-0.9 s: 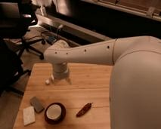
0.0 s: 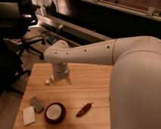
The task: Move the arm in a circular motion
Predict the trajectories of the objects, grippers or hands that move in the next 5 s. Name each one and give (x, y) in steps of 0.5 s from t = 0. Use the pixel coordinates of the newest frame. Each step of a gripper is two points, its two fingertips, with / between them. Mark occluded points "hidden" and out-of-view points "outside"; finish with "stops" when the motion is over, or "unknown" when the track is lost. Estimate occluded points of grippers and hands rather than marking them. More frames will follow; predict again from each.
robot's right gripper: (57, 85)/(72, 83) (57, 85)/(72, 83) (57, 85)/(72, 83) (56, 84)/(72, 82) (62, 70)/(76, 68) (78, 64)/(91, 62) (100, 72)/(116, 72) (103, 87)/(120, 90) (76, 94)/(93, 94) (54, 86)/(70, 82) (63, 64)/(75, 59)

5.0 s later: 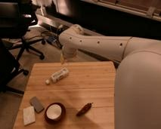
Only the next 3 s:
robot's right gripper: (63, 64)/(75, 59) (90, 59)/(104, 56) (109, 75)/(126, 76) (78, 90)/(94, 87) (47, 98)/(62, 89) (52, 74)/(64, 66) (70, 62)/(82, 58)

